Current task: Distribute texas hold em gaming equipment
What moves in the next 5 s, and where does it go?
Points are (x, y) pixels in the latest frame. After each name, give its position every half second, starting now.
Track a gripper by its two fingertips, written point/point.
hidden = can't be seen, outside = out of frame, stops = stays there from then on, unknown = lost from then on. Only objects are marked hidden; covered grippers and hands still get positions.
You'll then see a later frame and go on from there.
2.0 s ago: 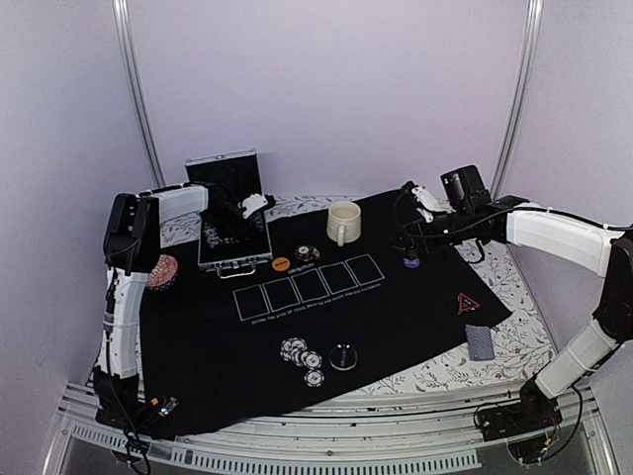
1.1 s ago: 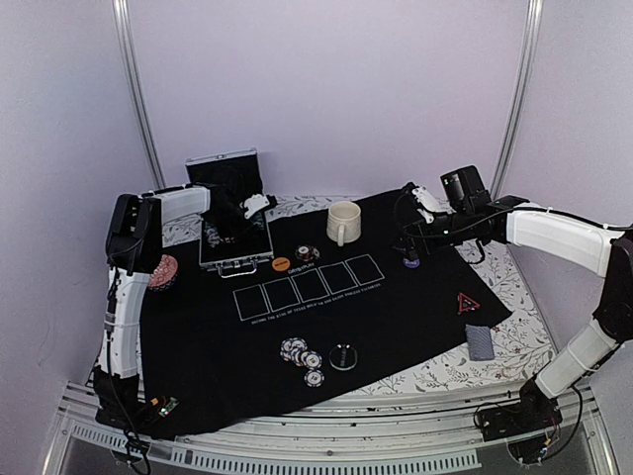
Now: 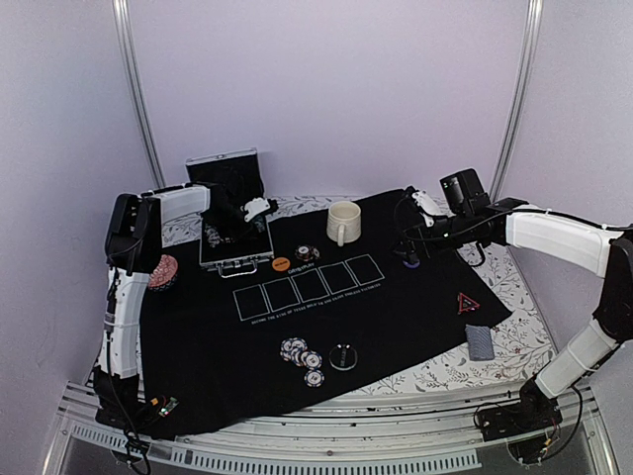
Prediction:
robot's left gripper: (255, 230)/(259, 240) (254, 225)/(259, 235) (255, 223)/(260, 233) (256, 230)/(258, 234) (254, 221)/(256, 225) (278, 193)/(281, 194) (366, 275)/(370, 275) (373, 302)/(377, 302) (371, 303)/(375, 303) (368, 301)/(372, 301) (364, 303)/(368, 302)
robot's right gripper: (390, 251)/(417, 240) (389, 252)/(416, 240) (390, 253)/(416, 242) (391, 257)/(418, 245) (393, 255)/(421, 244) (410, 236)/(442, 222) (411, 292)/(445, 277) (385, 306)/(416, 293) (363, 314)/(384, 293) (362, 308)/(376, 293) (370, 312)/(386, 296)

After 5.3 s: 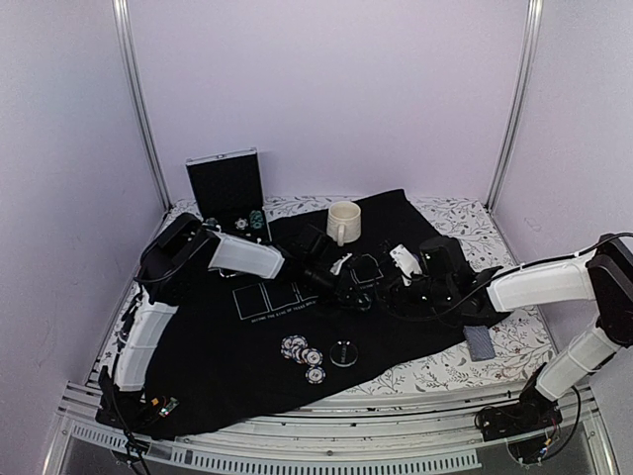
small stack of poker chips: (363, 302) (345, 252) (331, 252) (340, 260) (343, 243) hidden hidden hidden hidden hidden hidden
robot's left gripper: (362, 306)/(365, 305) (348, 262)/(351, 260) (330, 257)/(333, 255) (341, 265)/(344, 264) (345, 244)/(348, 243) (346, 245)/(349, 243) (346, 244)/(348, 243) (346, 244)/(349, 243) (345, 243)/(348, 242) (345, 243)/(348, 242) (360, 287)/(363, 286)
robot's right gripper: (373, 297)/(390, 283) (362, 346)/(382, 334) (372, 358)/(392, 350) (368, 325)/(395, 308) (358, 263)/(378, 228) (342, 251)/(353, 224) (339, 249)/(350, 221) (338, 248)/(346, 227) (338, 246)/(345, 227) (338, 246)/(345, 228) (359, 291)/(364, 275)

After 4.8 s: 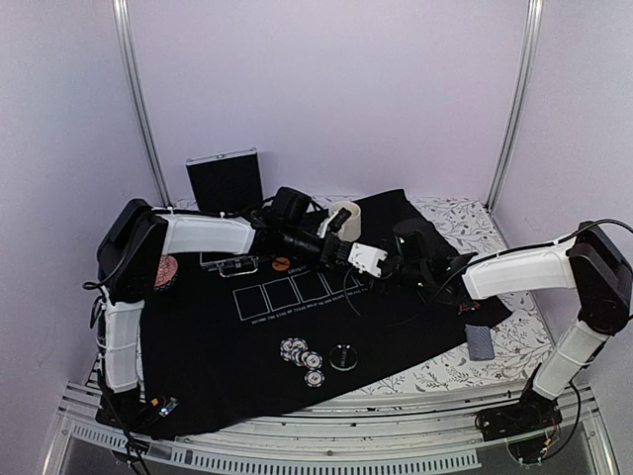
small stack of poker chips: hidden hidden hidden (408, 246) hidden (394, 242) stops
robot's left gripper: (356, 268)/(359, 267) (362, 302)/(368, 299) (351, 297)/(361, 294) (326, 237)/(337, 236) (268, 234)/(282, 233) (255, 231)/(270, 230) (248, 226)/(263, 225) (241, 225)/(256, 223) (229, 221)/(245, 220) (220, 218)/(237, 218) (214, 245)/(233, 247)
robot's right gripper: (352, 271)/(358, 255) (369, 306)/(373, 291) (384, 303)/(390, 289) (404, 254)/(413, 243) (409, 229)/(419, 222) (390, 246)/(400, 240) (388, 245)/(399, 239) (383, 240)/(409, 225) (398, 182)/(428, 166) (448, 216)/(483, 213) (461, 253)/(496, 259)

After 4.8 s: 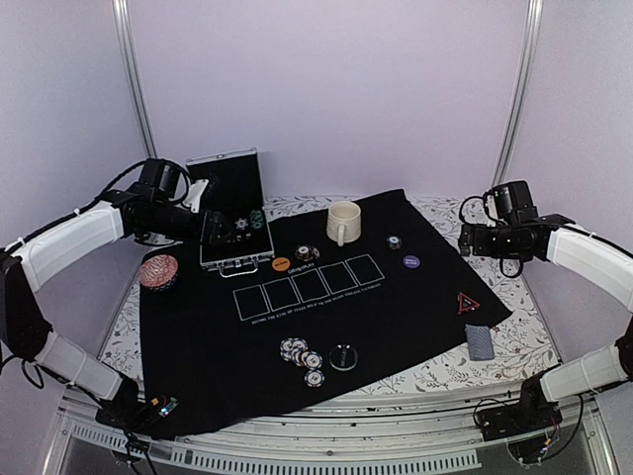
blue-backed deck of cards: (480, 342) (480, 342) (480, 342) (480, 342) (480, 342) (479, 342) (477, 343) (474, 343) (469, 331) (456, 320) (380, 336)
robot's left gripper: (216, 234)/(234, 235) (205, 254)/(224, 257) (197, 249)/(217, 253) (194, 255)/(215, 260) stops
robot's right gripper: (459, 242)/(495, 245) (455, 275)/(489, 284) (419, 312)/(454, 317) (416, 310)/(454, 306) (457, 335)/(495, 336) (458, 345)/(496, 348) (453, 347)/(489, 351) (459, 347)/(483, 350) (462, 345)/(485, 348) (437, 315)/(459, 315) (333, 340)/(348, 326)

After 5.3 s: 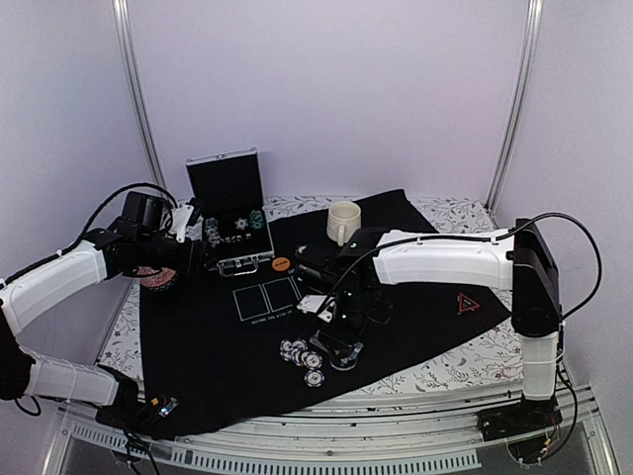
blue-backed deck of cards: (336, 345) (343, 353) (344, 354) (344, 354) (345, 353) (346, 353) (347, 353) (348, 353) (350, 352) (347, 346) (319, 315)
robot's left gripper: (199, 253)/(219, 259) (199, 253)/(219, 259) (199, 253)/(219, 259) (207, 249)/(228, 256) (302, 267)/(302, 314) (355, 328)/(339, 368) (350, 335)/(338, 372) (349, 340)/(338, 375) (352, 340)/(342, 371) (348, 346)/(341, 367) (312, 300)/(313, 326)
robot's right gripper: (335, 357)/(346, 341) (344, 366)/(351, 349) (342, 376)/(353, 341) (322, 364)/(335, 326) (357, 291)/(387, 263) (380, 293)/(413, 283) (378, 302)/(411, 293) (380, 301)/(413, 294) (380, 300)/(413, 294) (382, 298)/(415, 293) (367, 272)/(399, 268)

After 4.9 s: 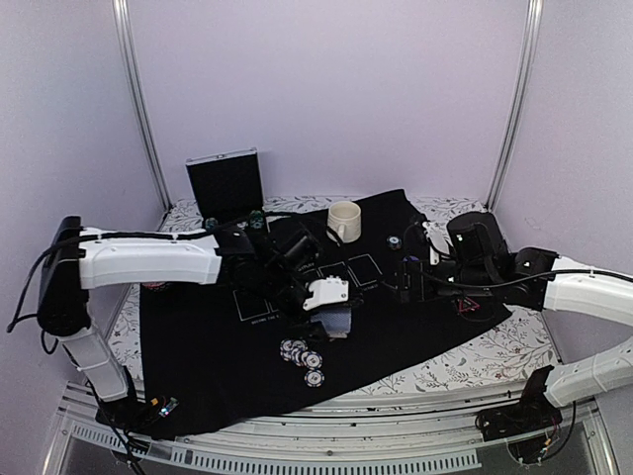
blue-backed deck of cards: (331, 321) (260, 290) (251, 282) (251, 282) (255, 286) (294, 302) (337, 324) (361, 345) (369, 353) stops
robot's left gripper: (327, 314)/(326, 339) (252, 286)/(261, 310) (245, 278)/(256, 301) (245, 277)/(256, 300) (244, 279)/(255, 303) (271, 297)/(279, 320) (357, 330)/(360, 353) (360, 346)/(363, 373) (354, 346)/(353, 375) stops
robot's right gripper: (377, 282)/(409, 278) (298, 244)/(321, 241) (263, 269)/(282, 268) (252, 278)/(271, 279) (255, 280)/(272, 280) (306, 274)/(326, 274) (408, 265)/(435, 270) (411, 275)/(439, 279) stops

